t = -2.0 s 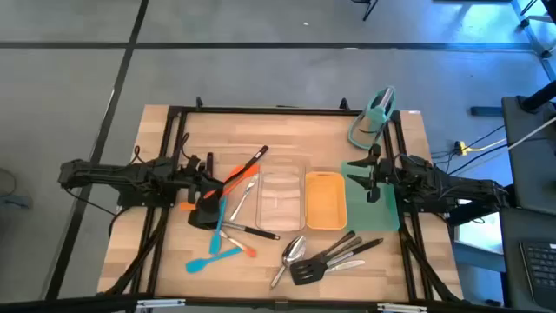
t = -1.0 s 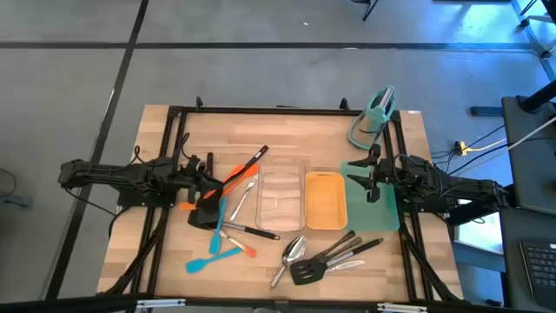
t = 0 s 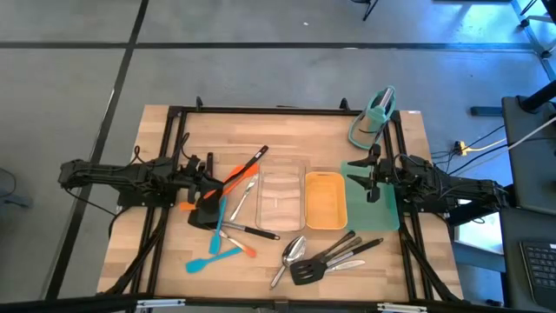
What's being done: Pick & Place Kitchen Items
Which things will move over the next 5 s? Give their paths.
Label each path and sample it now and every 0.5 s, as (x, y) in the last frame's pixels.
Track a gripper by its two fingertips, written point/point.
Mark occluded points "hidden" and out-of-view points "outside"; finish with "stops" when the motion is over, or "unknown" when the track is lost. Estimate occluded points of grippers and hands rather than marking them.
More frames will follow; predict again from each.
robot's right gripper: (346, 175)/(347, 164) (346, 175)/(347, 164) (346, 175)/(347, 164) (346, 175)/(347, 164) (346, 175)/(347, 164) (346, 175)/(347, 164) (363, 161)/(365, 148) (441, 191)/(439, 174) (380, 186)/(371, 172) (352, 201)/(339, 189) (346, 210)/(332, 199)

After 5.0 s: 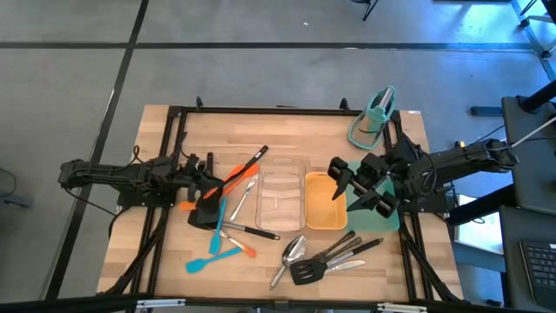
robot's left gripper: (225, 181)/(225, 182) (214, 177)/(213, 178) (214, 178)/(213, 179) (241, 206)/(240, 207) (268, 240)/(267, 242) (282, 259)/(281, 260) (263, 294)/(261, 295) (258, 266)/(258, 267) (245, 251)/(244, 253) (262, 264)/(262, 267) (271, 273)/(269, 281)
robot's right gripper: (346, 210)/(332, 199) (354, 221)/(339, 209) (352, 219)/(337, 208) (348, 221)/(333, 210) (345, 222)/(331, 212) (341, 224)/(328, 213) (340, 225)/(327, 214) (340, 225)/(327, 214) (329, 218)/(319, 207) (321, 211)/(314, 199) (321, 211)/(314, 200)

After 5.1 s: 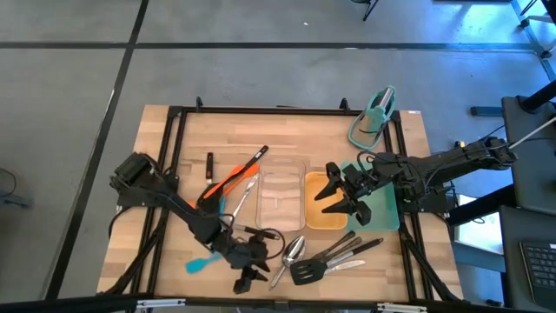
large metal spoon: (289, 258) (289, 258) (289, 258) (290, 258) (291, 259) (291, 259) (289, 258) (288, 255) (291, 244) (292, 232) (291, 223)
robot's left gripper: (271, 271)/(269, 279) (273, 261)/(274, 268) (284, 266)/(287, 274) (276, 266)/(281, 277) (275, 261)/(280, 273) (275, 263)/(276, 267) (274, 267)/(275, 271) (274, 258)/(276, 262) (285, 241)/(288, 245) (288, 229)/(292, 232) (290, 223)/(294, 227)
robot's right gripper: (321, 212)/(314, 200) (322, 215)/(315, 204) (325, 227)/(319, 216) (327, 230)/(320, 219) (328, 233)/(321, 222) (331, 238)/(323, 226) (331, 237)/(323, 226) (331, 237)/(323, 226) (327, 232)/(321, 221) (319, 235)/(312, 220) (317, 228)/(313, 212)

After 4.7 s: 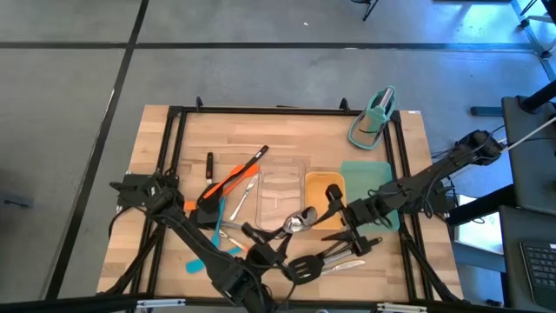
large metal spoon: (293, 226) (290, 221) (286, 216) (289, 217) (293, 220) (297, 221) (300, 219) (301, 221) (310, 214) (336, 194) (358, 189)
robot's left gripper: (290, 224)/(293, 228) (292, 220)/(295, 223) (280, 215)/(283, 219) (268, 228)/(270, 232) (275, 228)/(277, 232) (282, 222)/(283, 226) (284, 219)/(285, 223) (282, 223)/(284, 230) (264, 227)/(270, 242) (256, 245)/(260, 259) (250, 256)/(254, 270)
robot's right gripper: (320, 241)/(313, 226) (316, 224)/(312, 209) (319, 232)/(315, 217) (315, 223)/(312, 210) (312, 220)/(310, 207) (310, 218)/(309, 205) (310, 212)/(310, 203) (310, 211)/(310, 210) (318, 208)/(318, 207) (354, 180)/(355, 179) (370, 184)/(371, 183)

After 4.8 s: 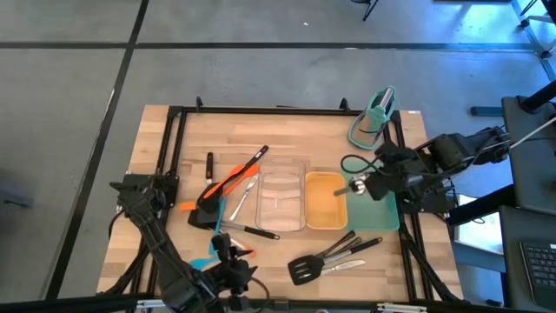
large metal spoon: (356, 185) (362, 195) (367, 204) (368, 202) (374, 208) (374, 208) (372, 206) (371, 203) stops
robot's left gripper: (252, 252)/(256, 266) (248, 258)/(252, 272) (247, 260)/(251, 274) stops
robot's right gripper: (371, 179)/(371, 178) (372, 191)/(373, 190) (373, 193)/(374, 193) (372, 190)/(373, 190) (387, 216)/(387, 215) (376, 203)/(377, 203) (378, 203)/(379, 202) (381, 198)/(382, 197) (380, 197)/(381, 195) (386, 196)/(388, 195) (378, 202)/(379, 202)

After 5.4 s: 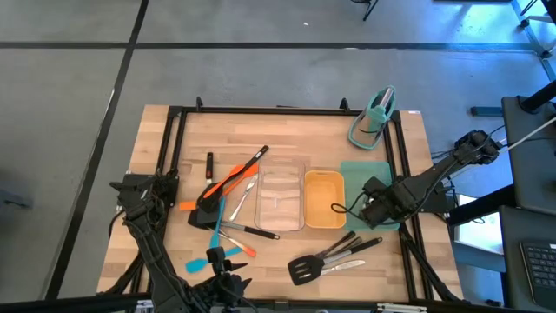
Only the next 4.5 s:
robot's left gripper: (248, 263)/(252, 277) (252, 267)/(257, 280) (257, 271)/(262, 284) (260, 276)/(266, 289) (273, 281)/(277, 293) (284, 297)/(286, 306) (295, 305)/(296, 307) (294, 283)/(294, 283) (269, 287)/(269, 287) (255, 260)/(255, 260)
robot's right gripper: (378, 203)/(379, 203) (358, 210)/(358, 209) (350, 224)/(350, 223) (343, 234)/(343, 233) (331, 251)/(331, 250) (332, 259)/(331, 258) (337, 268)/(336, 266) (337, 268)/(337, 267) (338, 270)/(337, 268) (330, 259)/(329, 258)

